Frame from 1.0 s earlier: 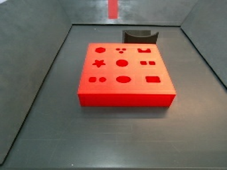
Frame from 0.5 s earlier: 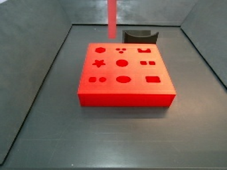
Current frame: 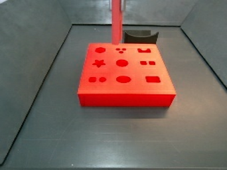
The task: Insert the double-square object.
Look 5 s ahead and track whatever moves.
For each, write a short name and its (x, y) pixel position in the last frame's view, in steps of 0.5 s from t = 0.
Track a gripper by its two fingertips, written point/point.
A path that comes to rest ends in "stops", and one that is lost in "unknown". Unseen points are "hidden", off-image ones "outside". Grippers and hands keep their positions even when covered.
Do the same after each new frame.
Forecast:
red double-square peg: (117, 20) (116, 28) (116, 32) (116, 34) (117, 35) (123, 37) (132, 40) (141, 41) (150, 41) (156, 42) (156, 43)
gripper: (126, 10)/(109, 9) (124, 23)/(110, 20) (121, 28)/(112, 24) (119, 30)/(114, 24) (117, 31)/(117, 25) (119, 31)/(119, 25) (132, 35)/(130, 27) (144, 40)/(143, 33) (157, 38)/(155, 32) (159, 39)/(156, 33) (158, 39)/(155, 33)

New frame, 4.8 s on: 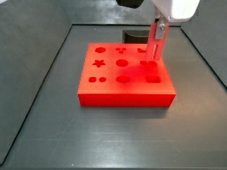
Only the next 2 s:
red double-square peg: (157, 42) (154, 44) (152, 47) (150, 53) (148, 56)
gripper: (159, 39)/(156, 33) (157, 40)/(153, 34) (155, 44)/(152, 37) (151, 50)/(149, 43) (152, 58)/(149, 50)

